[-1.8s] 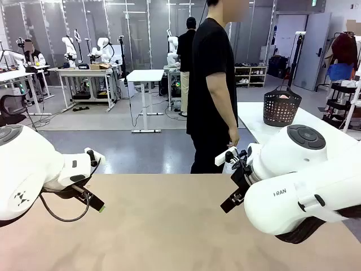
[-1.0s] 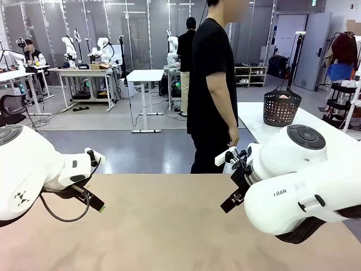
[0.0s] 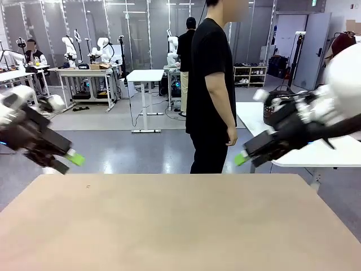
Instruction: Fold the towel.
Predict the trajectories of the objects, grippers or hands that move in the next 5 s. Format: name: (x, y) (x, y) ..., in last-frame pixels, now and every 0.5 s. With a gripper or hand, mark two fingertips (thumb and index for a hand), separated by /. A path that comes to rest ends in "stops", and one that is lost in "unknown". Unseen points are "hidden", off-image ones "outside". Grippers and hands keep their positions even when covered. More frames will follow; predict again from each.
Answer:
black perforated basket: (281, 109) (281, 109) (281, 109) (281, 109) (279, 108) (274, 106) (244, 121) (233, 137) (251, 165) (261, 176) (261, 178)
pink towel: (280, 110) (280, 110) (280, 110) (280, 110) (279, 109) (273, 109) (244, 124) (232, 139) (249, 166) (257, 178) (258, 175)
hand on the left: (235, 143)/(230, 145) (235, 142)/(229, 145) (235, 142)/(229, 144) (250, 122)/(249, 127) (269, 96)/(274, 105) (259, 103)/(266, 112) (222, 112)/(229, 124) (207, 120)/(210, 135) (221, 134)/(221, 154) (233, 140)/(222, 154) (247, 144)/(237, 154)
hand on the right: outside outside outside outside outside (255, 96)/(257, 101) (233, 104)/(236, 107) (228, 117)/(233, 118) (249, 136)/(256, 139) (259, 145)/(266, 147) (260, 146)/(267, 148)
robot's left gripper: (84, 166)/(70, 172) outside outside outside stops
robot's right gripper: (252, 167)/(234, 164) (309, 166)/(307, 146) outside outside outside stops

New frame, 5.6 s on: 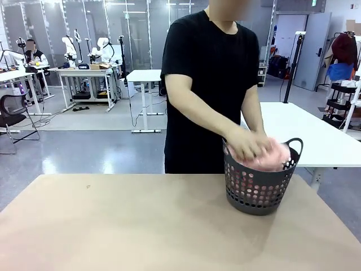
pink towel: (258, 167) (198, 154) (172, 185) (171, 196) (170, 189) (164, 172) (165, 169) (165, 175) (161, 165) stops
hand on the left: (266, 148)/(259, 156) (198, 123)/(188, 134) (185, 151)/(176, 165) (179, 166)/(173, 180) (165, 143)/(158, 151) (144, 110)/(144, 119) (121, 125)/(123, 135) (104, 142)/(104, 151) (94, 118)/(100, 126) stops
hand on the right: (261, 145)/(268, 148) (263, 145)/(268, 149) (266, 141)/(261, 151) (216, 151)/(214, 160) (178, 144)/(180, 151) (183, 138)/(185, 145) (199, 126)/(195, 134) (212, 130)/(205, 139) (229, 117)/(224, 127) (231, 116)/(224, 127) (234, 116)/(227, 125)

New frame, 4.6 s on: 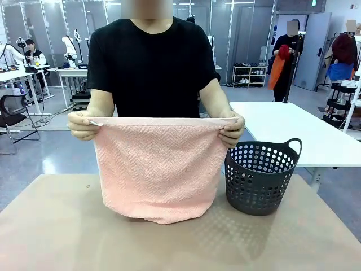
hand on the left: (92, 117)/(99, 127) (93, 115)/(100, 126) (96, 112)/(101, 125) (97, 113)/(102, 125) (97, 113)/(101, 125) (97, 112)/(102, 124) (97, 112)/(102, 124) (97, 111)/(102, 123) stops
hand on the right: (231, 117)/(223, 128) (236, 115)/(228, 124) (241, 113)/(232, 122) (243, 115)/(233, 124) (243, 116)/(234, 125) (244, 115)/(235, 124) (245, 115)/(235, 124) (244, 114)/(235, 123) (244, 113)/(235, 122) (244, 112)/(235, 120) (243, 110)/(235, 118)
robot's left gripper: outside outside outside outside/(4, 126) outside/(8, 129) (1, 141)/(27, 114) (67, 104)/(81, 81) (97, 101)/(107, 79) (105, 108)/(113, 88) (113, 122)/(118, 104) (116, 134)/(120, 122)
robot's right gripper: outside outside (354, 111)/outside (298, 117)/(304, 132) (295, 117)/(302, 133) (280, 102)/(293, 127) (231, 73)/(243, 98) (219, 72)/(227, 94) (220, 81)/(227, 102) (220, 104)/(224, 123) (219, 124)/(221, 137)

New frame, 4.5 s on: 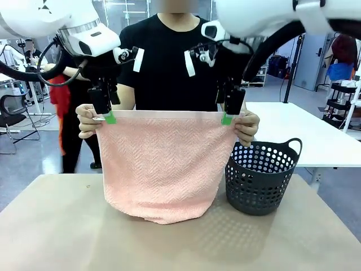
pink towel: (165, 163) (165, 163) (165, 162) (165, 161) (164, 161) (164, 161) (164, 161) (164, 161) (166, 156) (167, 148) (163, 147)
hand on the left: (96, 109)/(102, 120) (96, 108)/(101, 120) (96, 108)/(101, 119) (96, 110)/(100, 121) (98, 121)/(99, 132) (100, 133)/(98, 143) (125, 154)/(121, 164) (169, 131)/(172, 139) (176, 107)/(178, 115) (129, 106)/(124, 115) (113, 81)/(112, 91)
hand on the right: (244, 112)/(235, 120) (243, 110)/(235, 118) (242, 108)/(235, 115) (241, 110)/(235, 117) (236, 124)/(231, 133) (231, 138)/(227, 148) (218, 155)/(214, 166) (205, 128)/(196, 136) (202, 101)/(196, 107) (204, 96)/(200, 100) (219, 91)/(214, 98)
robot's left gripper: (113, 122)/(118, 104) (116, 134)/(120, 122) (118, 133)/(120, 127) (119, 130)/(119, 130) stops
robot's right gripper: (220, 104)/(224, 123) (219, 124)/(221, 137) (217, 127)/(218, 134) (216, 130)/(217, 130) stops

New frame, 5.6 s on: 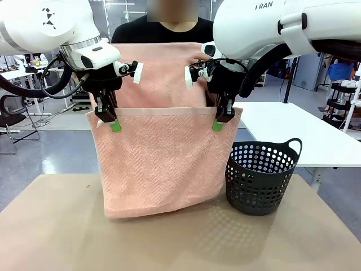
pink towel: (161, 138) (163, 144) (164, 151) (165, 156) (165, 156) (166, 156) (167, 156) (166, 153) (166, 150) stops
hand on the left: (107, 45)/(110, 55) (102, 66)/(106, 77) (98, 87)/(102, 99) (94, 103)/(99, 116) (94, 104)/(99, 117) (94, 104)/(99, 116) (97, 103)/(100, 112) (95, 100)/(99, 107) (92, 96)/(97, 102) (92, 95)/(96, 102) (90, 97)/(95, 104)
hand on the right: (204, 46)/(196, 56) (215, 67)/(209, 78) (226, 88)/(221, 99) (235, 105)/(231, 117) (236, 105)/(231, 117) (236, 105)/(232, 115) (236, 104)/(232, 111) (237, 100)/(231, 106) (237, 96)/(230, 102) stops
robot's left gripper: (118, 130)/(118, 130) (118, 130)/(118, 130) (118, 130)/(118, 130) (118, 130)/(119, 130) (119, 130)/(119, 130) (118, 131)/(119, 130) (114, 128)/(119, 114) (110, 104)/(115, 82) (111, 104)/(116, 82) (117, 109)/(121, 88) (120, 114)/(121, 111)
robot's right gripper: (216, 130)/(216, 130) (216, 130)/(216, 130) (216, 130)/(216, 130) (216, 130)/(216, 130) (216, 130)/(216, 130) (216, 130)/(216, 130) (215, 120)/(217, 130) (216, 89)/(218, 108) (215, 85)/(218, 107) (213, 85)/(215, 106) (215, 112)/(216, 117)

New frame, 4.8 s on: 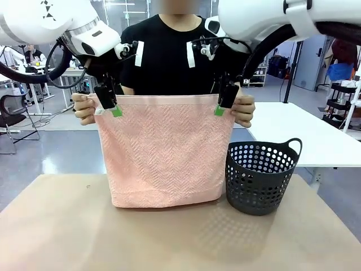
pink towel: (165, 150) (165, 151) (164, 151) (164, 152) (163, 152) (163, 152) (163, 147) (162, 132) (163, 128) (163, 135) (163, 134)
hand on the left: (90, 97)/(95, 103) (89, 98)/(94, 105) (89, 98)/(92, 105) (88, 99)/(93, 107) (97, 147)/(98, 156) (111, 185)/(109, 194) (118, 162)/(116, 173) (107, 108)/(104, 117) (96, 88)/(96, 96) (91, 97)/(95, 107) (90, 99)/(97, 110)
hand on the right: (237, 96)/(231, 101) (237, 97)/(231, 102) (236, 97)/(231, 102) (237, 98)/(235, 104) (228, 139)/(226, 149) (218, 176)/(215, 187) (220, 158)/(217, 169) (226, 107)/(227, 116) (230, 90)/(230, 97) (233, 98)/(229, 107) (233, 100)/(226, 110)
robot's left gripper: (121, 115)/(123, 101) (118, 117)/(120, 111) (119, 116)/(119, 115) stops
robot's right gripper: (214, 99)/(216, 115) (215, 112)/(216, 120) (213, 117)/(213, 119) stops

